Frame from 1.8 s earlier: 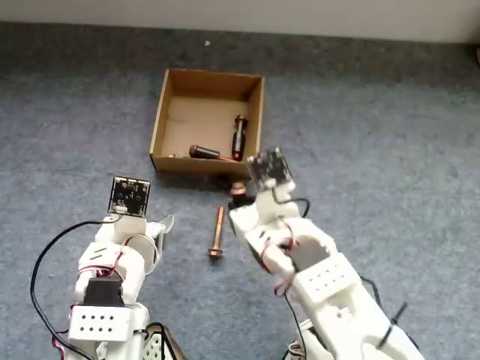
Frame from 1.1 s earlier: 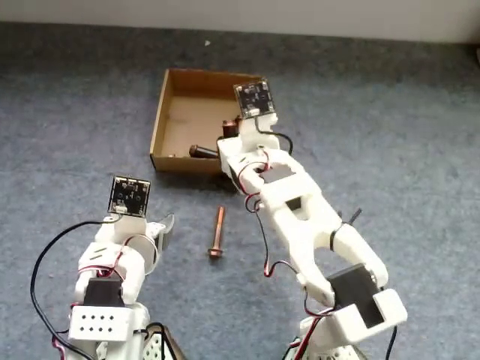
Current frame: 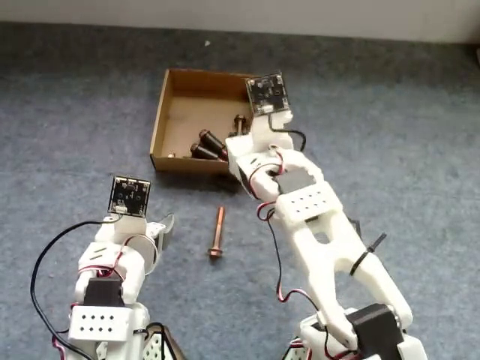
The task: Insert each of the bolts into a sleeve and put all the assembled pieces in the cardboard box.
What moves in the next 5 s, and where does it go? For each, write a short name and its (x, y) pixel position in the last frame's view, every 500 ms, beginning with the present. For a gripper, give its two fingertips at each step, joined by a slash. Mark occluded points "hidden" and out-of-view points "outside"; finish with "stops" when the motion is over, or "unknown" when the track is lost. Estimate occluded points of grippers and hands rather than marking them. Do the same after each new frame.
right gripper: (230, 135)/(252, 131) (217, 193)/(238, 180) (215, 193)/(234, 178) (215, 194)/(233, 178) (214, 197)/(231, 181) (214, 201)/(230, 184) (216, 207)/(230, 190) (228, 220)/(242, 204) (237, 232)/(252, 217) (237, 235)/(249, 223) (241, 229)/(254, 220)

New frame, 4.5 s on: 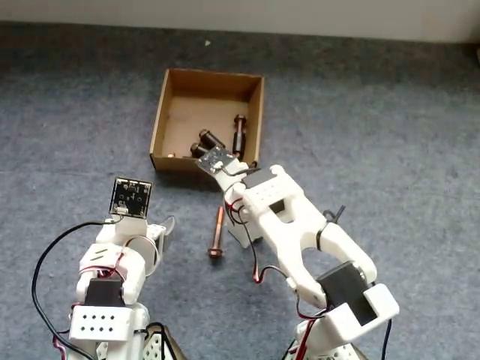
black sleeve: hidden hidden (260, 216) (302, 193) (321, 188) stops
copper bolt: (217, 233) (217, 233) (217, 233) (217, 233) (217, 233) (217, 233) (216, 233) (210, 234) (202, 236) (191, 245) (179, 255)
left gripper: (173, 217)/(138, 212) (170, 215)/(135, 212) (167, 214)/(133, 210) (167, 211)/(133, 203) (197, 232)/(163, 217) (227, 220)/(195, 213) (225, 221)/(203, 217) (208, 214)/(190, 210) (193, 212)/(179, 205) (189, 224)/(173, 215) (185, 237)/(168, 225)
right gripper: (237, 235)/(249, 223) (241, 229)/(254, 220) (252, 220)/(267, 214) (291, 193)/(307, 200) (310, 185)/(325, 195) stops

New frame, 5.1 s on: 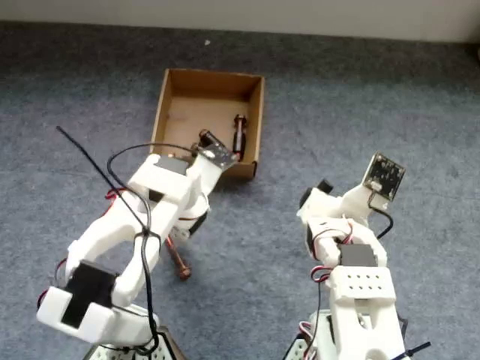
black sleeve: (321, 191) (321, 191) (321, 191) (321, 191) (321, 191) (321, 191) (321, 191) (306, 194) (281, 199) (253, 203) (218, 206)
copper bolt: (176, 256) (177, 257) (178, 258) (179, 258) hidden hidden hidden hidden hidden (204, 184) (196, 173)
left gripper: (184, 239)/(167, 227) (182, 249)/(171, 233) (180, 259)/(175, 238) (179, 268)/(179, 244) (185, 265)/(185, 247) (192, 261)/(192, 249) (201, 246)/(199, 237) (207, 223)/(200, 216) (211, 201)/(200, 195) (213, 181)/(197, 176) (204, 170)/(186, 164)
right gripper: (309, 188)/(325, 197) (309, 188)/(325, 197) (309, 188)/(325, 197) (309, 188)/(325, 197) (309, 188)/(325, 197) (309, 188)/(325, 197) (309, 188)/(325, 197) (295, 193)/(311, 198) (272, 200)/(288, 199) (244, 206)/(262, 200) (208, 213)/(225, 200)

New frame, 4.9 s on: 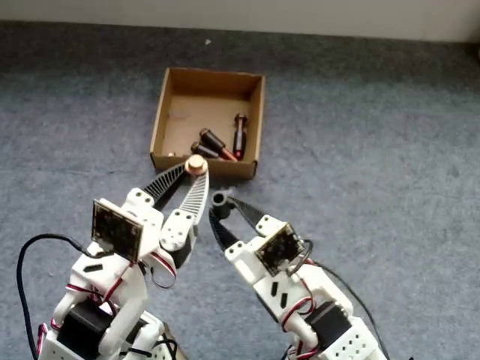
black sleeve: (221, 205) (206, 212) (205, 214) (206, 214) (207, 214) (207, 214) (210, 212) (217, 201) (234, 193) (251, 185) (258, 187)
copper bolt: (197, 174) (191, 171) (190, 175) (197, 180) (204, 185) (201, 183) (203, 179) (213, 179) (232, 181) (250, 182) (258, 187)
left gripper: (205, 171)/(187, 164) (199, 167)/(181, 161) (198, 171)/(179, 164) (205, 177)/(186, 169) (213, 183)/(194, 174) (210, 182)/(191, 173) (216, 179)/(193, 170) (233, 191)/(197, 179) (203, 205)/(175, 196) (172, 219)/(154, 212) (160, 232)/(147, 226)
right gripper: (211, 209)/(228, 199) (199, 226)/(213, 204) (199, 227)/(212, 206) (199, 228)/(213, 206) (199, 228)/(213, 206) (199, 227)/(213, 206) (201, 224)/(216, 204) (211, 210)/(228, 195) (226, 199)/(244, 188) (241, 187)/(260, 181) (248, 188)/(267, 184)

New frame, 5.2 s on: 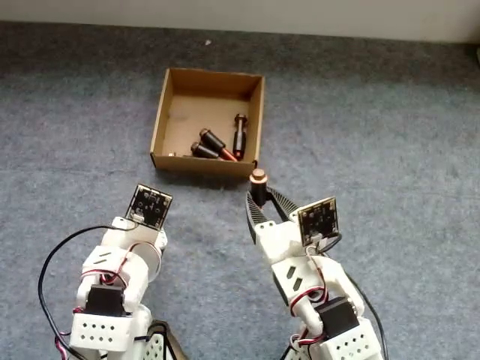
black sleeve: (259, 191) (259, 182) (242, 132) (233, 121) (227, 124) stops
copper bolt: (259, 190) (260, 181) (243, 132) (234, 122) stops
right gripper: (248, 191)/(267, 187) (249, 182)/(269, 179) (232, 135)/(251, 130) (226, 121)/(244, 116) (234, 128)/(249, 125) (260, 162)/(267, 161) (273, 187)/(278, 186) (279, 233)/(284, 231) (282, 256)/(287, 254) stops

